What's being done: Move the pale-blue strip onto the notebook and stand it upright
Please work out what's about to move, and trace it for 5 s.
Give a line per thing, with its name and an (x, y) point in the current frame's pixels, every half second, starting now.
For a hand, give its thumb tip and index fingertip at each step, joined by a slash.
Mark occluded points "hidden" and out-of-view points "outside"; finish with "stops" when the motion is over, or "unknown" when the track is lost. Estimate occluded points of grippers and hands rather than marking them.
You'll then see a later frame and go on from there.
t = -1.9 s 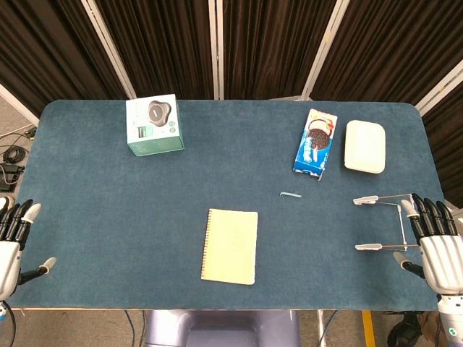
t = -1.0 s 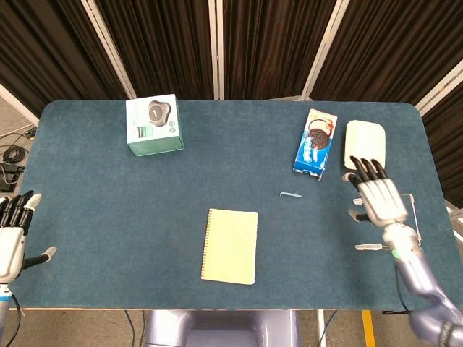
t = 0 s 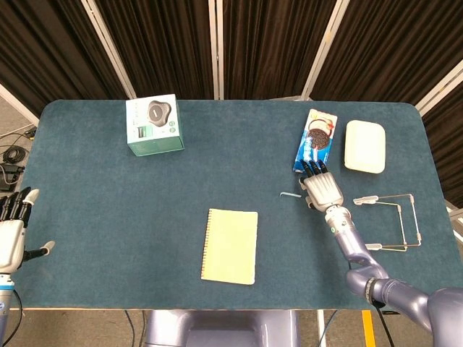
pale-blue strip: (291, 194) (291, 194) (289, 197) (267, 208) hidden (244, 246) stops
left robot hand: (53, 242)/(38, 190) (51, 241)/(35, 189) (51, 241)/(35, 189) (56, 243)/(42, 190) (57, 244)/(42, 192) (56, 244)/(41, 192) (70, 228)/(67, 184) (113, 215)/(120, 181) (200, 217)/(207, 198) (236, 234)/(242, 218) (238, 239)/(243, 223)
right robot hand: (306, 197)/(301, 181) (299, 200)/(292, 184) (295, 197)/(290, 184) (273, 206)/(265, 194) (241, 233)/(237, 226) (235, 247)/(217, 222) (298, 225)/(277, 191) (361, 218)/(344, 175) (376, 232)/(378, 181) (386, 230)/(389, 179) (386, 231)/(389, 179)

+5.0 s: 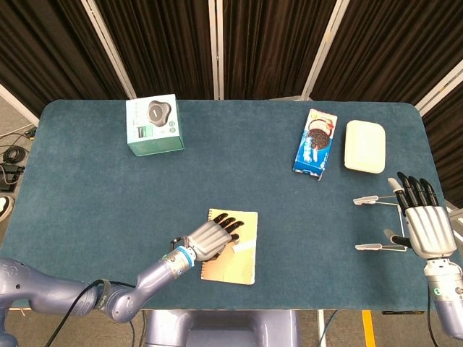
pale-blue strip: (244, 246) (244, 246) (241, 245) (237, 247) (234, 249) stops
left robot hand: (238, 239)/(243, 223) (237, 244)/(242, 228) (235, 247)/(240, 231) (234, 243)/(238, 229) (232, 243)/(236, 229) (230, 244)/(235, 229) (231, 244)/(235, 228) (231, 245)/(237, 229) (231, 246)/(236, 231) (194, 245)/(194, 222) (133, 242)/(125, 205)

